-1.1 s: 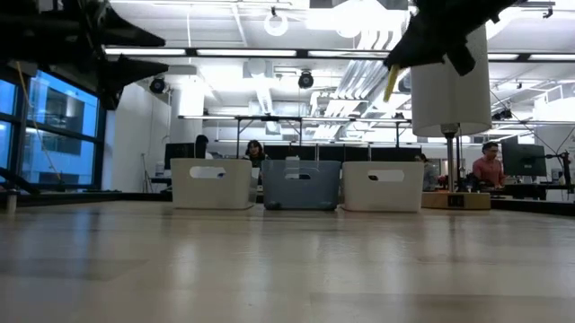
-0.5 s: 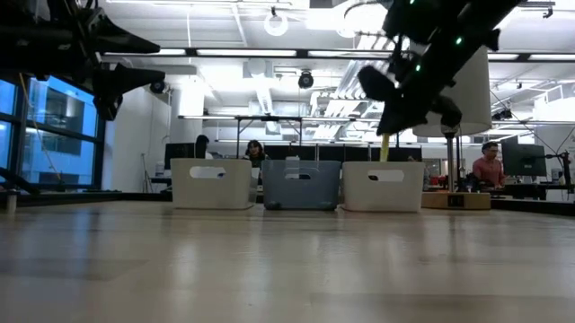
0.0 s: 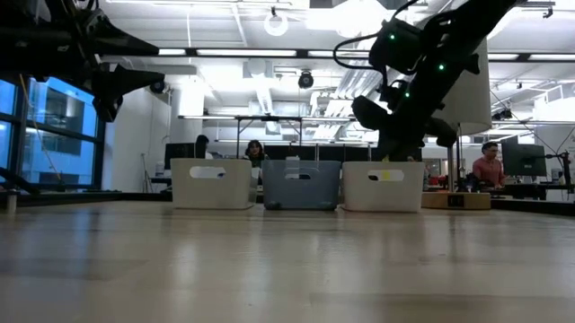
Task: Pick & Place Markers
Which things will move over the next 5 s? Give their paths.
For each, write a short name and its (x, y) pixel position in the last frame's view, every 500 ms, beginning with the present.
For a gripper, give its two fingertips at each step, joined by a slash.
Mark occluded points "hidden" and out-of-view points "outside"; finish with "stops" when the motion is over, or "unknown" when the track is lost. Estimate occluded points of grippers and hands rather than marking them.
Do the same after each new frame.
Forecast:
robot's left gripper: (163, 70)/(158, 47) (162, 70)/(157, 46) (162, 71)/(157, 48) (157, 62)/(151, 38) (167, 69)/(161, 47) (167, 66)/(160, 43) (167, 72)/(161, 49) (169, 77)/(166, 54) (169, 77)/(166, 55) (165, 101)/(163, 80) (163, 105)/(163, 85)
robot's right gripper: (377, 161)/(381, 162) (370, 161)/(382, 164) (361, 132)/(370, 137) (378, 77)/(383, 83) (408, 37)/(413, 45) (414, 32)/(417, 43) (436, 35)/(437, 45) (471, 11)/(471, 20) outside (459, 66)/(452, 74) (450, 74)/(447, 78)

